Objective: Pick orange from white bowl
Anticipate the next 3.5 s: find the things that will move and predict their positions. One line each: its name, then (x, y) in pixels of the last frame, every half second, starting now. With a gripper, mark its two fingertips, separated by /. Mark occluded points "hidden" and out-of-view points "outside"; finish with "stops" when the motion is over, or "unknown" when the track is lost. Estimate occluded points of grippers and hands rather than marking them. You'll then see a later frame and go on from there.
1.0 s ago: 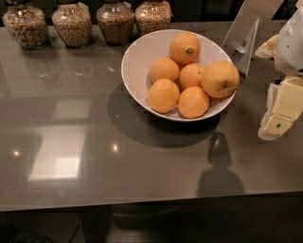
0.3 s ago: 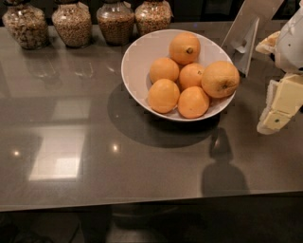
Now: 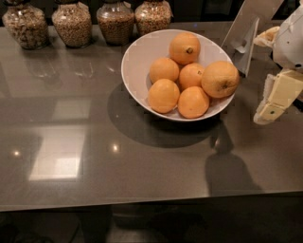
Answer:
robot gripper: (258, 121)/(254, 42) (248, 109)/(247, 36) (235, 101)/(236, 43) (228, 103)/(229, 48) (221, 105)/(222, 54) (218, 103)/(220, 57) (215, 100)/(219, 61) (214, 99)/(218, 63)

